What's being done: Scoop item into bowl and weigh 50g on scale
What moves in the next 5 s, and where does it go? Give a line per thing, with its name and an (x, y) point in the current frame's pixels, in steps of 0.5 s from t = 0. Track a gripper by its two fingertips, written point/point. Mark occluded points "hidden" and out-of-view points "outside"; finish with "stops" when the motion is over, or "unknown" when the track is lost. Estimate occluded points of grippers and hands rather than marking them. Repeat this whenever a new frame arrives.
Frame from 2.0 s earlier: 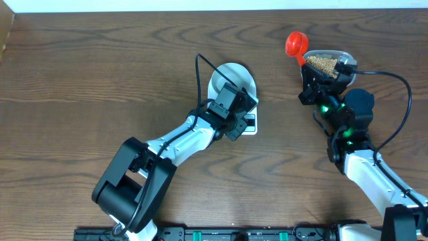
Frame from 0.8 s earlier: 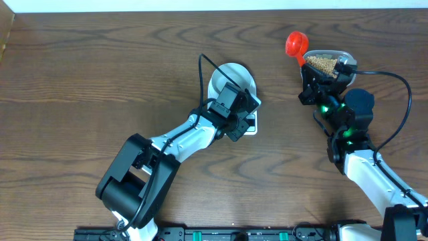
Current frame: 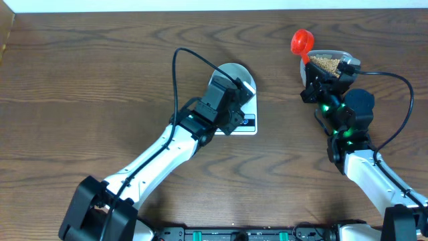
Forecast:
robot's left gripper: (233, 105)/(234, 105) (203, 89)/(205, 90) (184, 80)/(200, 86) (152, 67)/(185, 75) (152, 71)/(185, 79) (138, 74)/(171, 80) (144, 83)/(175, 99) (151, 83)/(179, 104) (161, 98)/(182, 126) stops

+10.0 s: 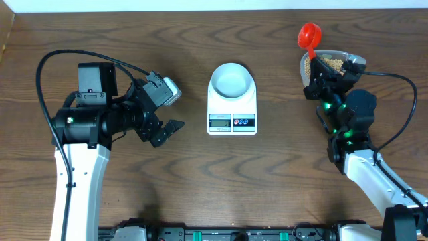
red measuring scoop: (310, 39) (304, 31) (289, 40) (286, 55) (297, 65) (316, 72) (329, 76) (338, 72) (344, 74) (342, 69) (338, 65)
robot's right gripper: (314, 60)/(314, 60) (308, 51)/(308, 51) (297, 53)/(297, 53) (290, 67)/(290, 67) (308, 75)/(308, 75) (333, 79)/(333, 79) (334, 88)/(334, 88) (343, 83)/(343, 83) (343, 86)/(343, 86) (343, 75)/(343, 75) (339, 74)/(339, 74)

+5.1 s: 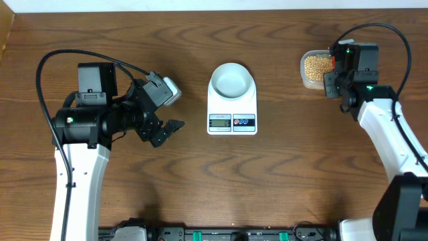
red measuring scoop: (338, 65) (332, 68) (333, 71) (333, 72) (333, 73) (334, 73) (334, 73) (337, 72) (341, 68) (340, 64) (328, 60)
robot's right gripper: (338, 75)/(338, 75) (331, 79)/(331, 79) (335, 80)/(335, 80) (329, 81)/(329, 81) (334, 83)/(334, 83) (342, 84)/(342, 84) (337, 85)/(337, 85) (347, 82)/(347, 82) (353, 81)/(353, 81) (352, 78)/(352, 78) (344, 72)/(344, 72)

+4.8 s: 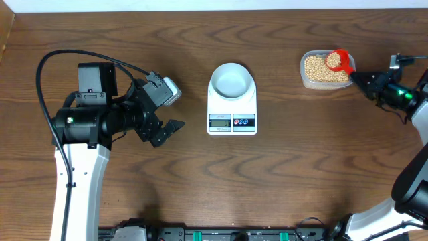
red measuring scoop: (340, 62) (310, 58) (279, 56) (248, 64) (242, 70) (238, 75) (241, 74) (238, 71) stops
robot's right gripper: (351, 75)/(351, 75) (326, 68)/(326, 68) (292, 67)/(292, 67) (265, 74)/(265, 74) (258, 79)/(258, 79) (255, 84)/(255, 84) (256, 83)/(256, 83) (255, 81)/(255, 81) stops

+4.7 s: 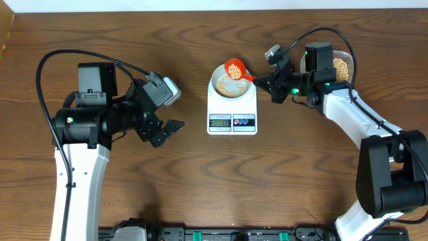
red measuring scoop: (237, 70) (237, 69) (240, 69) (242, 68) (243, 67) (242, 64) (241, 68) (241, 66) (239, 67) (248, 56) (299, 48)
robot's right gripper: (255, 80)/(255, 80) (254, 79)/(254, 79) (257, 80)/(257, 80) (258, 78)/(258, 78) (258, 77)/(258, 77) (258, 75)/(258, 75) (257, 80)/(257, 80) (258, 78)/(258, 78) (256, 78)/(256, 78) (255, 77)/(255, 77) (315, 60)/(315, 60)

